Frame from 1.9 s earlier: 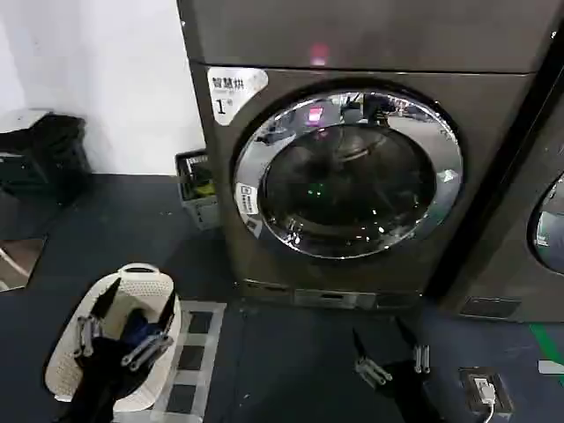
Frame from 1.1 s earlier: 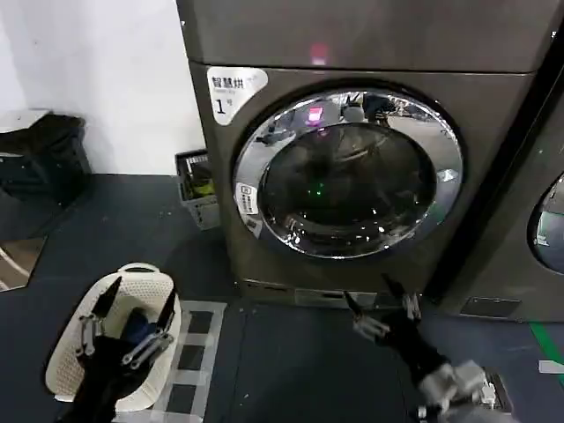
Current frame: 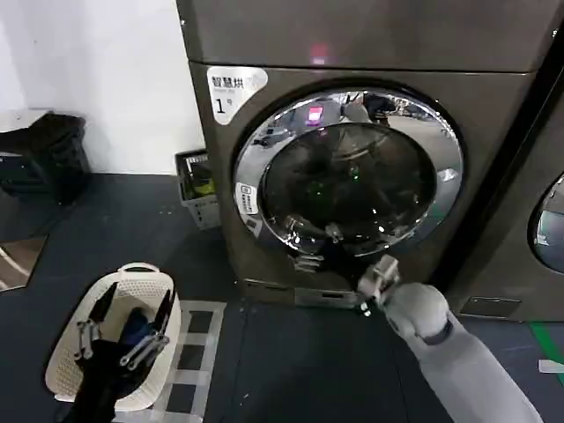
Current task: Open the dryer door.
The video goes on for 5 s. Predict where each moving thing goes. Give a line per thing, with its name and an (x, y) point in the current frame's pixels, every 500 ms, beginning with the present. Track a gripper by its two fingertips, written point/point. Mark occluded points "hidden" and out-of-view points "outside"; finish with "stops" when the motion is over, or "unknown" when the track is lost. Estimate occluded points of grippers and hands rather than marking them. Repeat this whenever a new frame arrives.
round chrome-rimmed dryer door: (348, 174) (348, 174) (348, 174) (348, 177) (349, 192) (354, 209) (364, 227) (369, 235) (370, 236) (385, 249) (418, 268)
robot's left gripper: (116, 292)/(166, 299) (117, 294)/(167, 301) (116, 294)/(166, 302) (116, 292)/(165, 300) (110, 278)/(155, 282) (124, 251)/(159, 258) (165, 241)/(189, 255) (222, 238)/(241, 256) (276, 254)/(292, 277) (303, 266)/(317, 294) (337, 281)/(351, 314)
robot's right gripper: (271, 246)/(292, 223) (250, 233)/(271, 211) (231, 228)/(251, 204) (228, 237)/(245, 213) (238, 281)/(249, 249) (259, 339)/(261, 297) (286, 379)/(281, 328) (332, 368)/(327, 318) (398, 296)/(410, 258) (518, 244)/(559, 226) outside

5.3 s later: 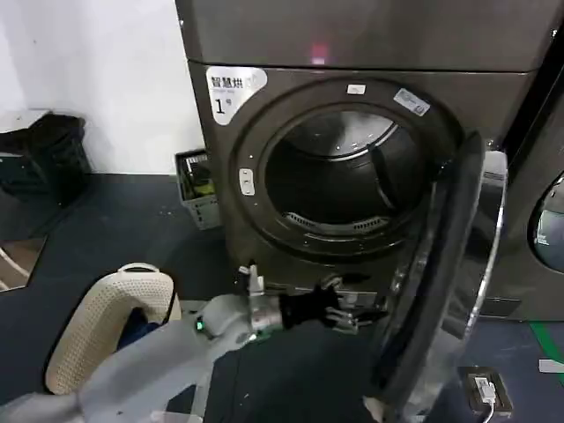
round chrome-rimmed dryer door: (441, 279) (480, 287) (507, 284) (529, 273) (541, 262) (542, 259) (543, 257) stops
robot's left gripper: (364, 288)/(379, 322) (403, 286)/(419, 323) (448, 282)/(468, 320) (486, 263)/(511, 302) (505, 252)/(534, 290) (497, 239)/(530, 274) (471, 220)/(504, 255) (388, 224)/(415, 258) (278, 250)/(297, 282) (195, 285)/(208, 318) (127, 312)/(131, 348)

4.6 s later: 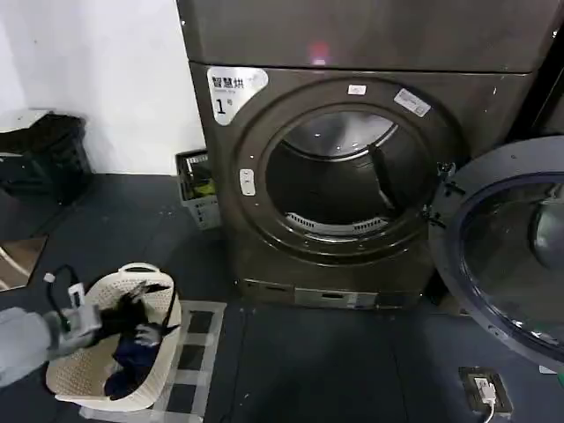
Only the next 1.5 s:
robot's left gripper: (182, 291)/(193, 325) (118, 310)/(122, 346) (92, 320)/(92, 356) (88, 325)/(87, 361)

